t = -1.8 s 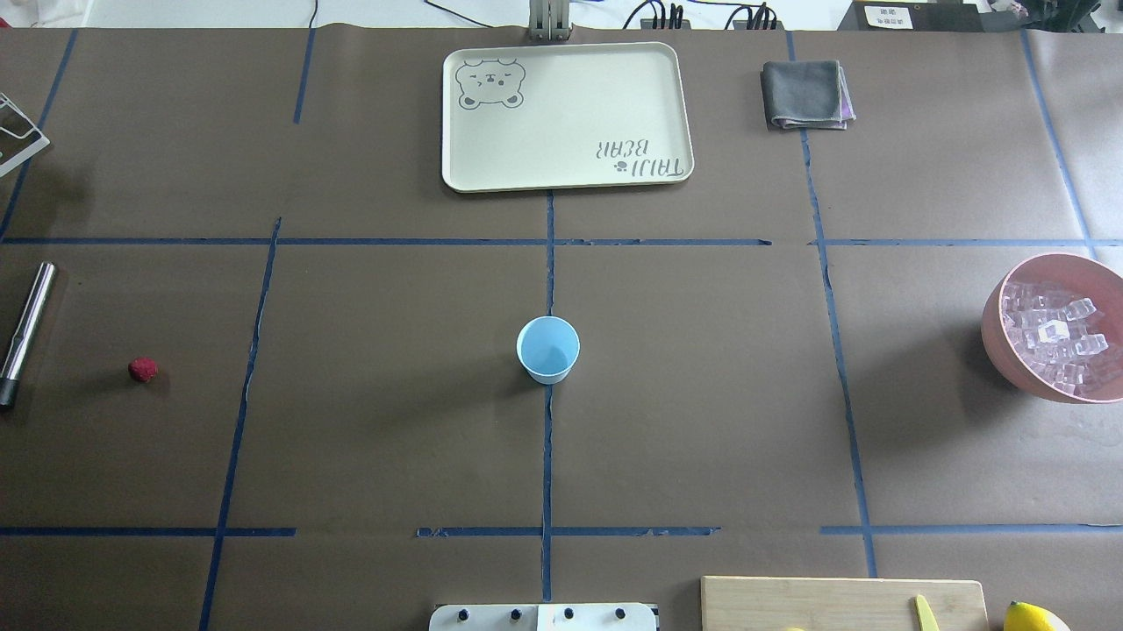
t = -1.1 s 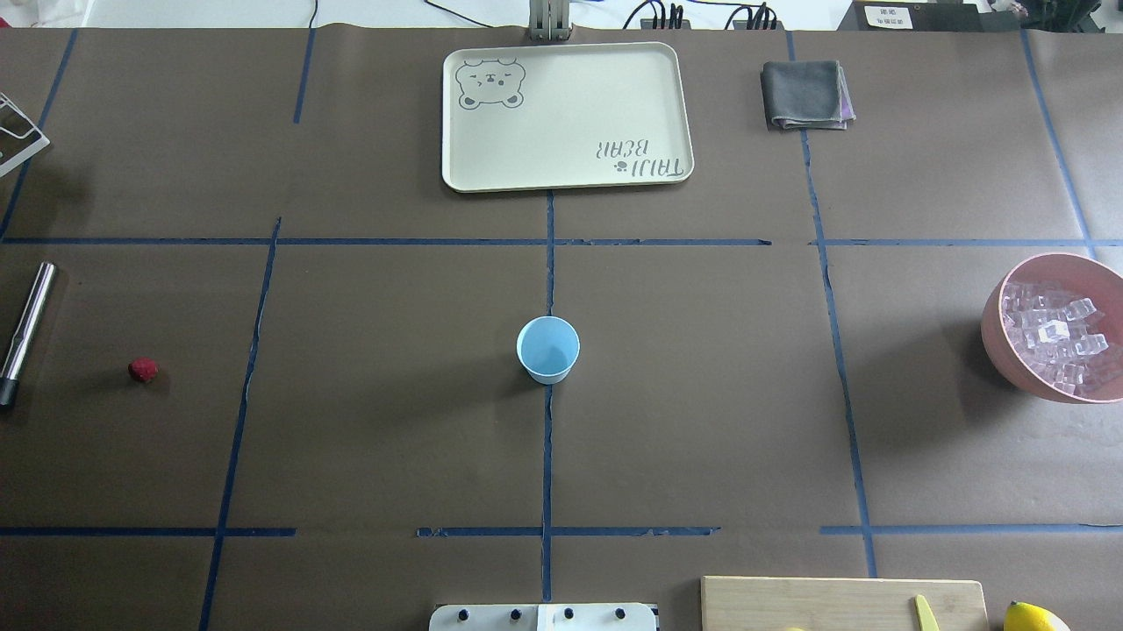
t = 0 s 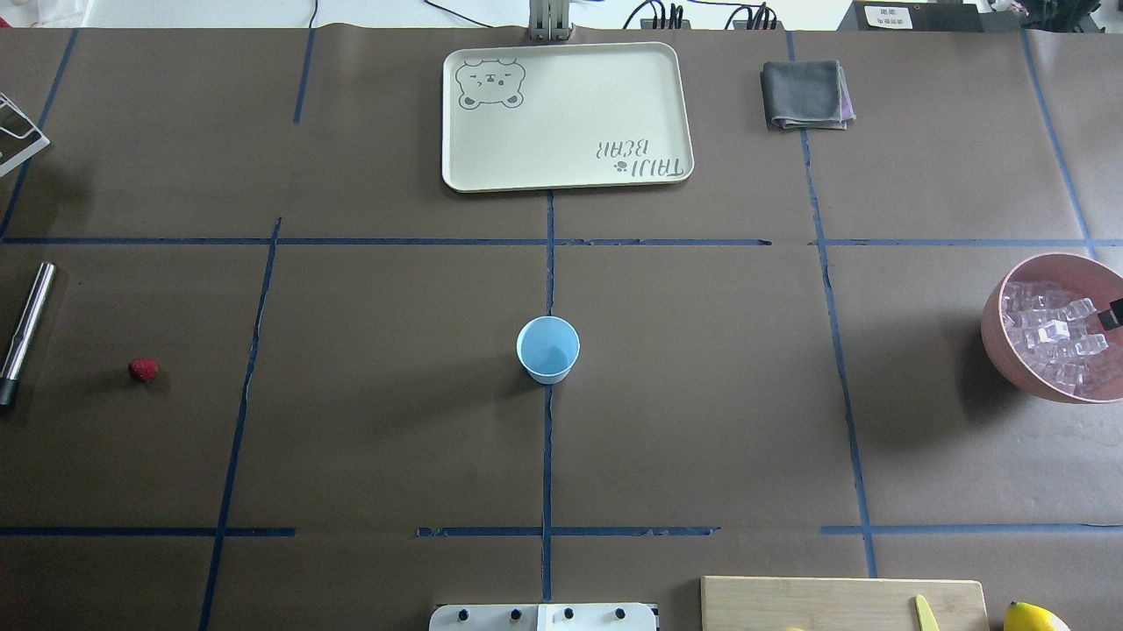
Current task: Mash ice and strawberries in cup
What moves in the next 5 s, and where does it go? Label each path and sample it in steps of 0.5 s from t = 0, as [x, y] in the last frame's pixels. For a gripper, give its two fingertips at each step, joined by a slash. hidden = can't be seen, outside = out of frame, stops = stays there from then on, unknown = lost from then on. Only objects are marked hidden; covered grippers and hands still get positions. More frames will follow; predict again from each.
clear ice cube: [1090, 345] [1089, 346] [1088, 347] [1083, 352] [1082, 354] [1082, 345] [1079, 325] [994, 278] [798, 296] [620, 317] hidden
robot's right gripper: [1103, 323]/outside [1079, 343]/outside [1069, 354]/outside [1069, 360]/[1121, 341] [1077, 358]/[1106, 349] [1079, 351]/[1096, 345] [1079, 326]/[1097, 319] [984, 276]/[1004, 271] [769, 289]/[789, 287] [609, 321]/[630, 321] [538, 336]/[558, 336]

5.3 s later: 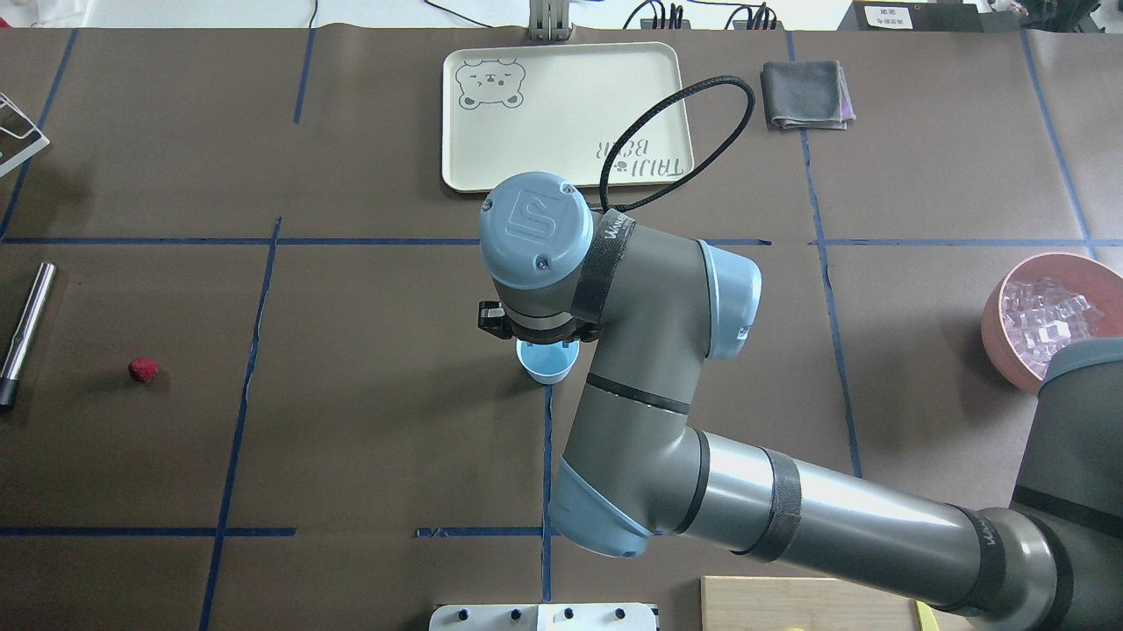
robot's right gripper: [533, 341]/[561, 342] [510, 341]/[582, 342] [525, 324]/[598, 326] [664, 263]/[738, 259] [836, 241]/[907, 231] [968, 282]/[1033, 275] [1020, 320]/[1079, 316] [1030, 329]/[1080, 326] [1034, 330]/[1077, 327] [1037, 330]/[1070, 329] [1039, 327]/[1054, 326]

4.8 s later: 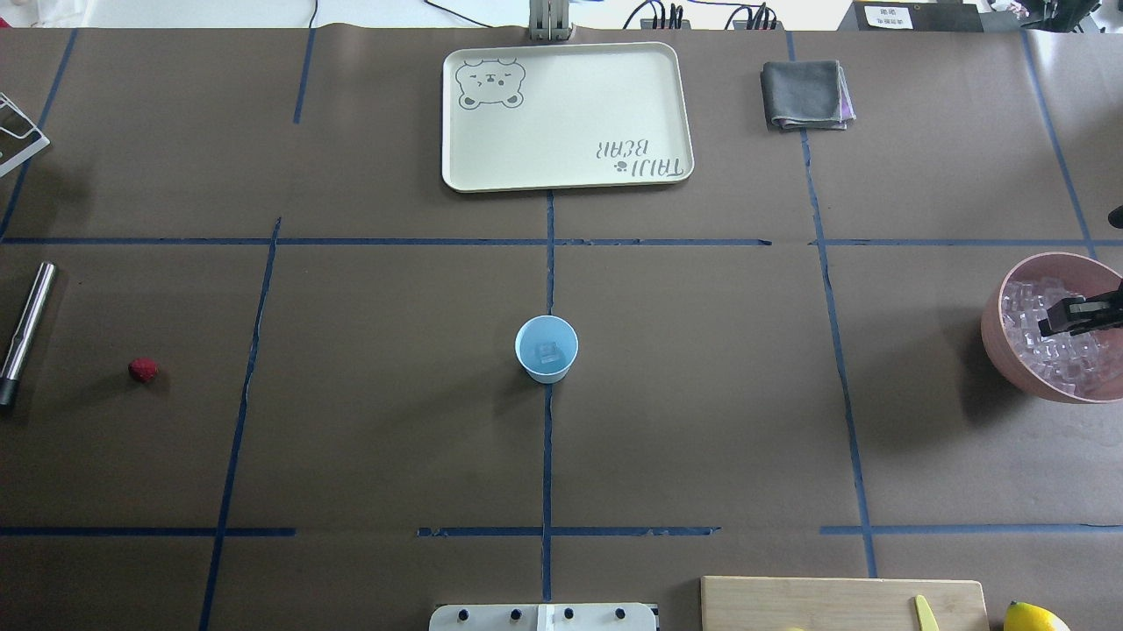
clear ice cube: [1048, 330] [1043, 309] [908, 281] [793, 259] hidden hidden hidden [544, 351] stops
robot's right gripper: [1042, 330]/[1058, 329] [1035, 309]/[1051, 309] [933, 248]/[950, 248] [728, 263]/[747, 264] [575, 308]/[593, 310] [535, 334]/[553, 336] [523, 346]/[561, 350] [511, 332]/[582, 338] [632, 295]/[704, 294] [821, 288]/[893, 269] [961, 310]/[1027, 282]

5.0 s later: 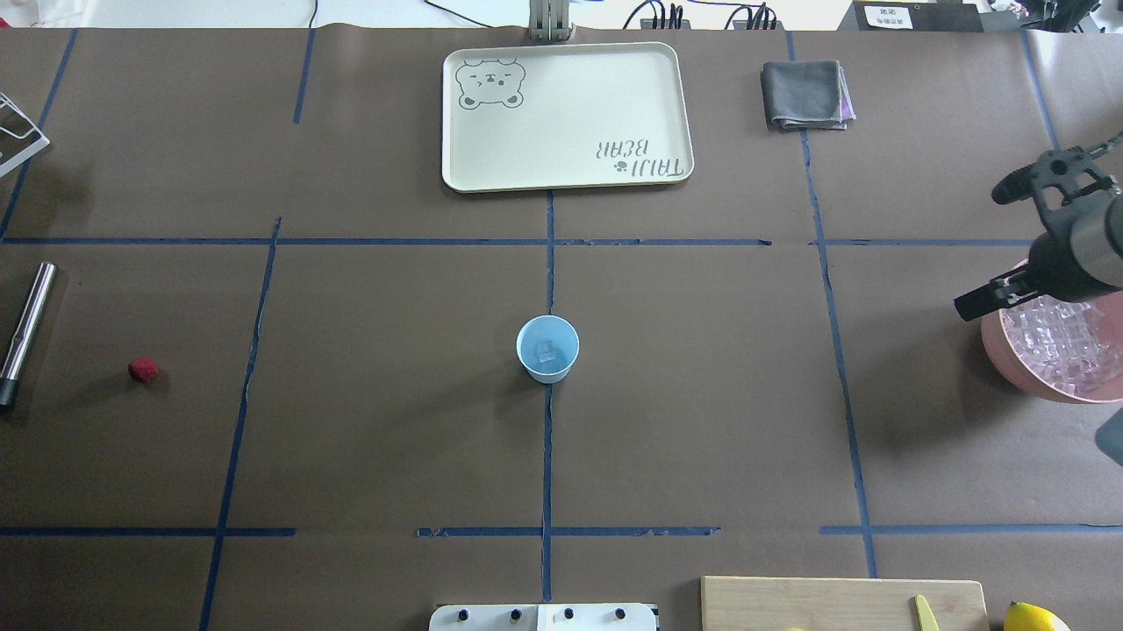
clear ice cube: [1072, 308] [1072, 308] [1070, 310] [1069, 312] [1066, 314] [1063, 315] [1038, 281] [932, 242] [746, 267] [614, 301] hidden
robot's right gripper: [955, 309]/[1023, 282] [1053, 325]/[1113, 290] [1045, 320]/[1102, 290] [1044, 319]/[1097, 295] [1052, 321]/[1091, 303] [1061, 317]/[1076, 310] [1047, 280]/[1064, 273] [913, 243]/[933, 240] [731, 266]/[751, 266] [587, 308]/[607, 309] [546, 338]/[565, 340]

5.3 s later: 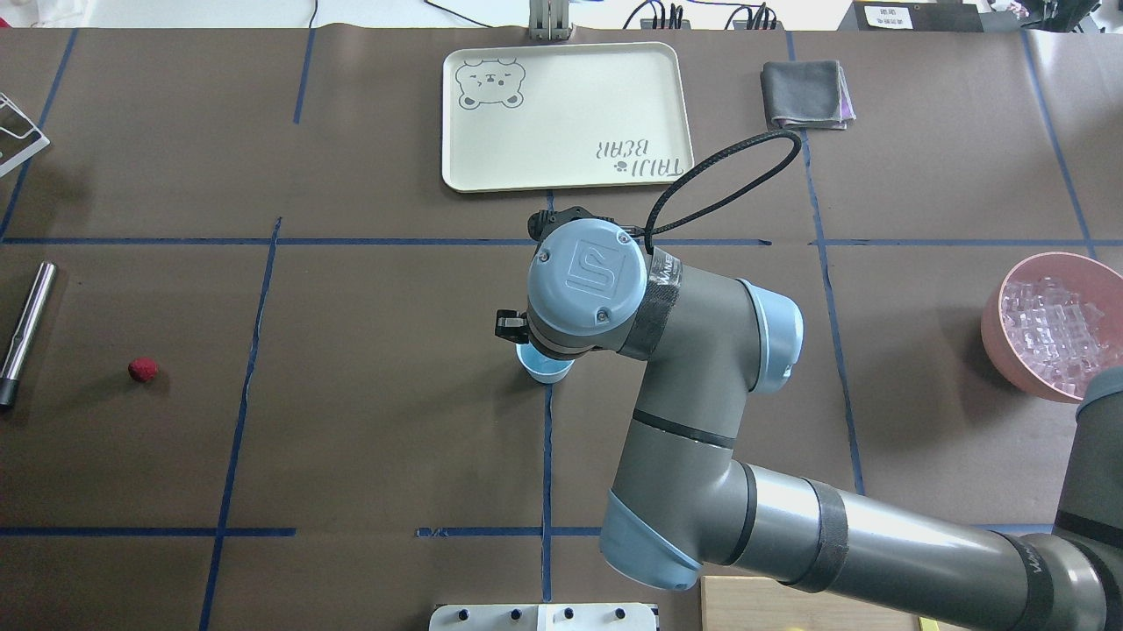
robot's left gripper: outside outside outside outside outside outside outside outside/[5, 245] [59, 303]/[130, 308] [99, 340]/[163, 344] [114, 363]/[175, 369]
robot's right gripper: [543, 344]/[563, 345] [521, 343]/[584, 349] [543, 302]/[615, 311] [689, 205]/[765, 203] [877, 161]/[949, 142] [1108, 187]/outside outside outside stops

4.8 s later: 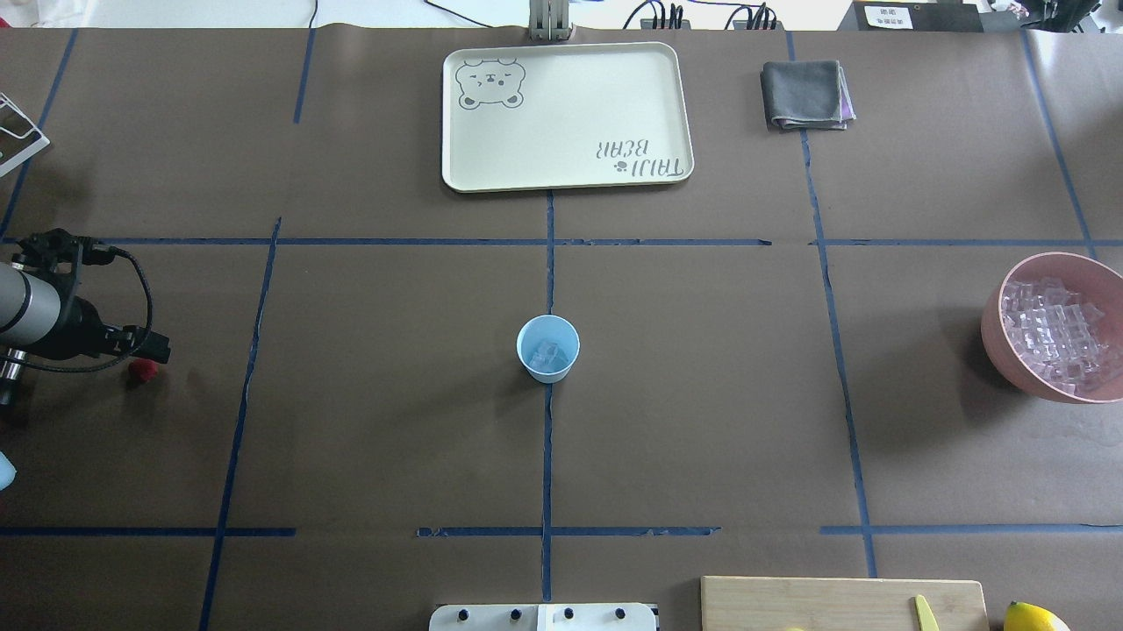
red strawberry: [142, 370] [142, 370] [143, 369] [161, 363] [263, 325] [345, 323] [495, 324] [543, 330] [544, 360] stops
robot's left gripper: [111, 357]/[172, 363] [121, 371]/[180, 376] [141, 374]/[173, 377] [161, 367]/[183, 369] [255, 324]/[278, 327] [364, 325]/[390, 327] [488, 326]/[514, 323] [538, 333]/[564, 330] [522, 336]/[581, 329] [451, 322]/[526, 323] [244, 273]/[317, 290]

